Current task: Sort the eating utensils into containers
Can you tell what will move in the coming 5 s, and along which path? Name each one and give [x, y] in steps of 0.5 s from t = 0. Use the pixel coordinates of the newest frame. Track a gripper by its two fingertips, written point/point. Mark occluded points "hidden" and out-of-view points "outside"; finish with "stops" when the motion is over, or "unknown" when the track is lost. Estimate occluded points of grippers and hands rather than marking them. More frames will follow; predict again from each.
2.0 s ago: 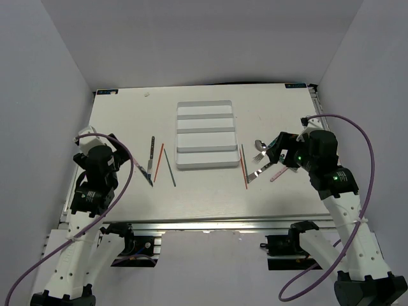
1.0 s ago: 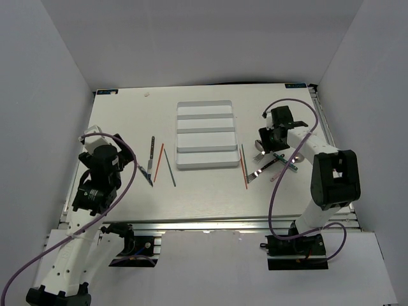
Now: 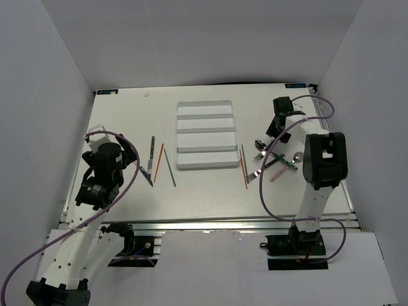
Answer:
green-handled fork: [267, 149] [267, 148] [267, 139] [250, 127] [220, 139] [210, 153] [212, 156] stops
robot's right gripper: [273, 136]/[282, 141] [276, 141]/[278, 141] [276, 134]/[277, 135] [216, 106]/[218, 105] [194, 130]/[194, 128] [198, 153]/[197, 151] [199, 145]/[202, 126] [253, 121]/[271, 127] [267, 154]/[278, 163] [270, 164]/[272, 165] [269, 160]/[270, 161]

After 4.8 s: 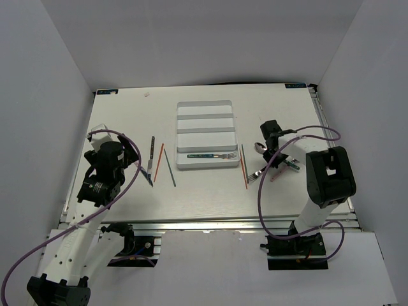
black-handled fork: [266, 168] [259, 153] [240, 126] [209, 136] [208, 146] [208, 152] stops
green-handled spoon: [277, 157] [268, 142] [264, 134] hidden hidden hidden [264, 134] [264, 134] [264, 135] [237, 129] [210, 130]
robot's right gripper: [271, 164]/[272, 165] [264, 148]/[265, 150] [240, 118]/[241, 119] [199, 136]/[200, 134] [202, 150]/[202, 148] [202, 156]/[202, 137] [245, 112]/[259, 100] [258, 137]/[271, 129] [263, 134]/[265, 134] [248, 122]/[249, 121] [204, 136]/[204, 135]

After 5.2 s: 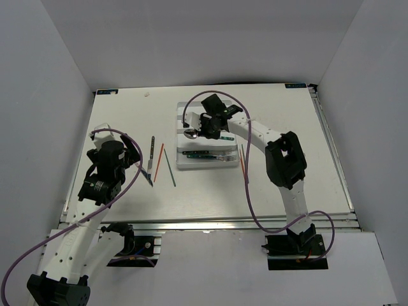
green-handled spoon: [209, 136] [208, 144] stops
pink-handled spoon: hidden hidden [287, 167] [287, 167] [287, 167] [280, 161] [259, 142] [207, 122] [208, 133] [207, 143] [207, 143]
robot's left gripper: [111, 158]/[132, 149] [111, 158]/[132, 149] [111, 159]/[133, 149] [114, 162]/[135, 153] [115, 160]/[136, 152] [118, 160]/[139, 152] stops
robot's right gripper: [207, 137]/[207, 136] [205, 141]/[208, 124] [224, 113]/[244, 105] [289, 150]/[306, 160] [291, 158]/[302, 168] [291, 163]/[293, 164] [259, 132]/[260, 132] [202, 123]/[202, 122] [203, 143]/[202, 128] [217, 115]/[232, 103] [246, 154]/[257, 153]

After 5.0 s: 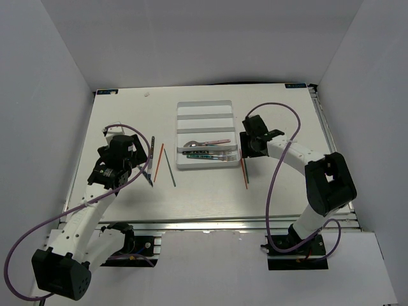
green chopstick: [245, 164] [245, 164] [247, 163] [246, 147] [226, 119] hidden hidden hidden hidden hidden hidden
robot's left gripper: [119, 161]/[140, 153] [119, 161]/[140, 153] [119, 161]/[140, 153] [119, 161]/[140, 153] [119, 161]/[140, 153] [119, 161]/[140, 153] [125, 157]/[146, 150] [161, 160]/[175, 157] [166, 175]/[174, 172] [170, 175]/[171, 175] [167, 173]/[167, 173]
robot's right gripper: [245, 155]/[256, 154] [243, 159]/[252, 159] [247, 160]/[247, 160] [251, 150]/[251, 150] [221, 112]/[221, 112] [205, 123]/[205, 121] [207, 115]/[214, 97] [236, 131]/[257, 127] [245, 154]/[266, 151] stops

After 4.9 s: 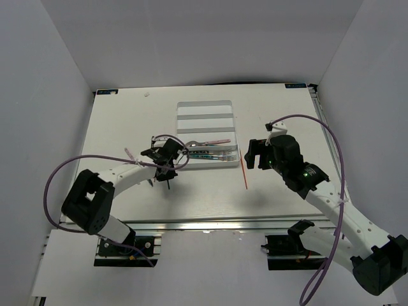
green chopstick: [166, 170] [176, 132] [201, 106] [202, 109] [211, 107] [210, 115] [211, 117] [210, 124] stops
robot's left gripper: [167, 177]/[167, 177] [175, 143]/[175, 143] [201, 114]/[202, 114] [208, 113]/[208, 112] [218, 109]/[218, 109] [217, 117]/[217, 117] [217, 121]/[217, 116] [216, 123]/[217, 113] [189, 101]/[205, 86] [138, 140]/[161, 134] [112, 156]/[137, 149]
robot's right gripper: [246, 156]/[265, 153] [249, 154]/[269, 152] [255, 148]/[276, 147] [258, 146]/[278, 146] [257, 146]/[278, 146] [257, 147]/[277, 146] [256, 146]/[277, 145] [255, 147]/[275, 146] [252, 161]/[263, 162] [244, 170]/[252, 171] [243, 164]/[250, 165]

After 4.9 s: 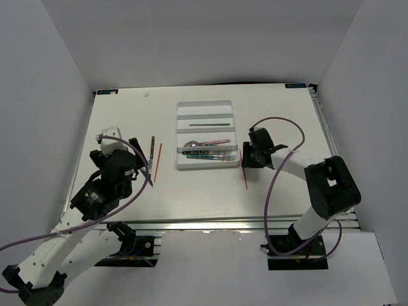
orange chopstick: [244, 169] [246, 166] [249, 164] [250, 158] [227, 119] [209, 124] stops
robot's left gripper: [113, 156]/[137, 149] [109, 158]/[134, 150] [109, 159]/[133, 151] [108, 159]/[133, 151] [107, 160]/[132, 152] [109, 160]/[134, 152] [111, 159]/[136, 152] [149, 152]/[171, 151] [159, 141]/[168, 141] [156, 147]/[163, 147] [161, 150]/[161, 150]
robot's right gripper: [243, 164]/[250, 164] [245, 160]/[252, 160] [246, 152]/[250, 152] [252, 153]/[252, 153] [215, 109]/[215, 109] [196, 123]/[196, 123] [195, 130]/[194, 114] [206, 89]/[223, 75] [228, 150]/[244, 141] [229, 159]/[244, 149] [231, 160]/[246, 151]

